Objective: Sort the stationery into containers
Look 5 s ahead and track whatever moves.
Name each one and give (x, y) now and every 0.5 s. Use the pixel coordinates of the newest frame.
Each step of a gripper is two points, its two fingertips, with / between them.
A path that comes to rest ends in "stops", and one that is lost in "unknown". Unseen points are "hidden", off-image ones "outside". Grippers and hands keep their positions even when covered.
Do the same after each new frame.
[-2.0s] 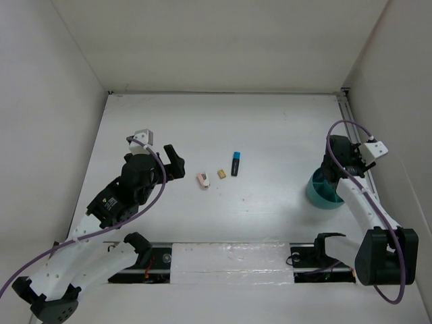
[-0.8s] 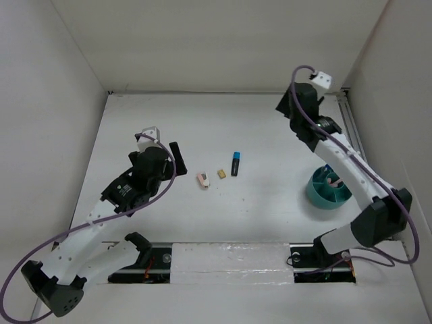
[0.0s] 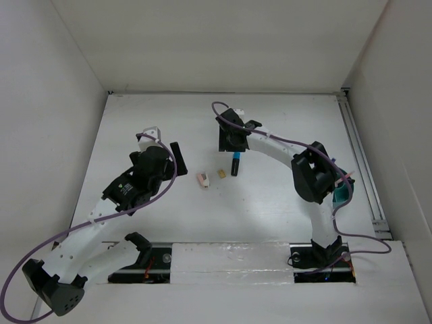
black highlighter with blue cap: (236, 164) (236, 164) (237, 164) (239, 162) (245, 154) hidden (353, 173) hidden hidden hidden hidden
robot's right gripper: (224, 149)/(235, 150) (230, 151)/(243, 152) (233, 156)/(243, 157) (235, 156)/(240, 157) (298, 109)/(303, 113) (365, 137)/(369, 143) (376, 153)/(379, 159) (369, 158)/(372, 164) (362, 162)/(366, 168) (360, 167)/(363, 172) (354, 166)/(357, 171)

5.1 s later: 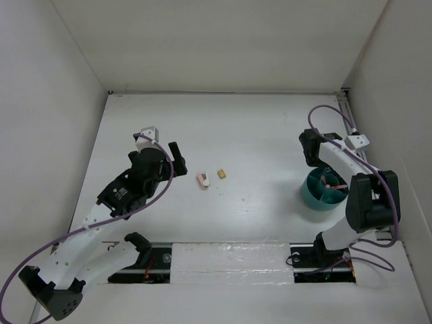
robot's left gripper: (157, 164)/(183, 159) (157, 164)/(183, 159) (157, 164)/(183, 159) (157, 164)/(183, 159) (152, 165)/(178, 158) (144, 167)/(170, 158) (139, 171)/(164, 159) (139, 170)/(164, 158) (144, 169)/(170, 159) stops
robot's right gripper: (354, 166)/(357, 171) (353, 166)/(356, 171) (350, 163)/(356, 172) (352, 153)/(363, 169) (310, 129)/(323, 136) (222, 153)/(237, 152) (212, 152)/(233, 149) (232, 151)/(253, 149) (227, 167)/(242, 164) (217, 176)/(231, 172) (220, 176)/(225, 174)

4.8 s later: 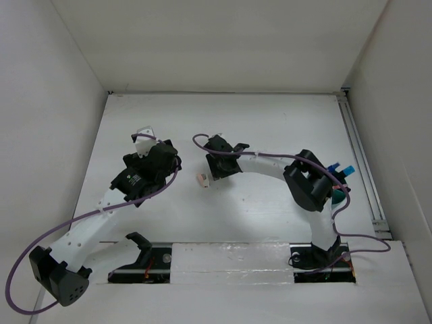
small yellow eraser: hidden hidden (288, 157) (308, 181) (322, 199) stops
robot's left gripper: (145, 168)/(171, 159) (146, 168)/(172, 159) (146, 166)/(172, 157) (147, 165)/(173, 157) (150, 165)/(176, 157) (152, 163)/(178, 156) (151, 163)/(177, 156) (149, 163)/(175, 156) (145, 162)/(171, 155) stops
robot's right gripper: (217, 177)/(227, 173) (226, 176)/(230, 174) (278, 155)/(283, 156) (319, 178)/(323, 181) (325, 196)/(327, 201) (325, 194)/(327, 199) (327, 192)/(329, 197) (327, 194)/(329, 199) (331, 195)/(332, 200) (333, 195)/(334, 200) (333, 190)/(335, 205)

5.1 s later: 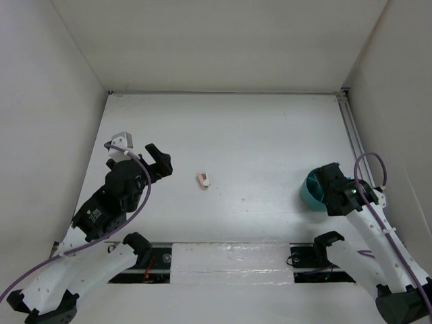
pink and white mini stapler: (203, 180) (203, 180) (203, 180) (203, 180) (203, 180) (203, 180) (203, 180) (203, 180) (206, 178) (253, 149) hidden
robot's left gripper: (143, 163)/(169, 155) (145, 163)/(171, 155) (146, 163)/(172, 154) (130, 170)/(154, 154) (132, 170)/(156, 154) (134, 168)/(158, 153) (135, 168)/(159, 153) (135, 167)/(159, 153) (135, 167)/(159, 153) (134, 167)/(158, 153) (137, 164)/(161, 151)
robot's right gripper: (332, 190)/(335, 206) (326, 173)/(331, 188) (244, 146)/(262, 151) (205, 171)/(221, 167) (193, 181)/(208, 175) (197, 180)/(211, 174) (198, 178)/(209, 172) (198, 178)/(207, 173) (201, 176)/(205, 174) (252, 139)/(259, 139) (305, 152)/(312, 156)

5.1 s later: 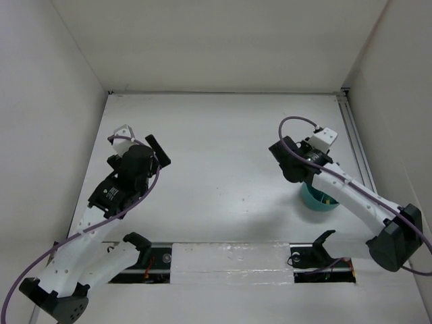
pink and white mini stapler: hidden hidden hidden hidden (268, 163) (249, 166) (242, 168) (239, 170) (239, 172) (241, 174) (244, 177)
robot's left gripper: (137, 164)/(162, 151) (140, 163)/(165, 151) (141, 162)/(166, 151) (171, 165)/(193, 161) (232, 181)/(243, 191) (234, 169)/(250, 179) (236, 166)/(252, 176) (238, 169)/(247, 175) (241, 174)/(245, 176) (244, 177)/(247, 180) (247, 178)/(251, 182)
robot's right gripper: (310, 156)/(317, 160) (318, 163)/(324, 168) (312, 164)/(319, 168) (285, 164)/(293, 167) (260, 152)/(267, 154) (245, 158)/(252, 159) (237, 161)/(244, 162) (233, 165)/(239, 164) (234, 169)/(240, 169) (237, 175)/(244, 173) (243, 179)/(249, 177)

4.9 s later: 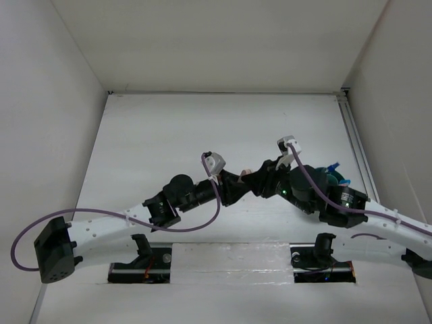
pink and white mini stapler: (244, 177) (244, 173) (245, 169) (285, 182) (309, 184) (309, 186) (307, 187) (303, 174) (292, 96) hidden hidden
robot's left gripper: (247, 178)/(250, 182) (242, 168)/(245, 172) (247, 170)/(250, 174) (286, 185)/(286, 190) (309, 190)/(308, 194) (315, 192)/(313, 193) (311, 195)/(309, 196) (298, 189)/(297, 189) (306, 113)/(304, 121) (275, 119)/(279, 122) (274, 152)/(277, 157)
robot's right gripper: (242, 179)/(248, 177) (252, 191)/(262, 185) (274, 185)/(287, 180) (302, 182)/(314, 179) (324, 178)/(336, 176) (333, 178)/(345, 177) (335, 179)/(347, 178) (338, 179)/(349, 178) (339, 175)/(351, 174) (341, 171)/(353, 170) (359, 165)/(370, 165)

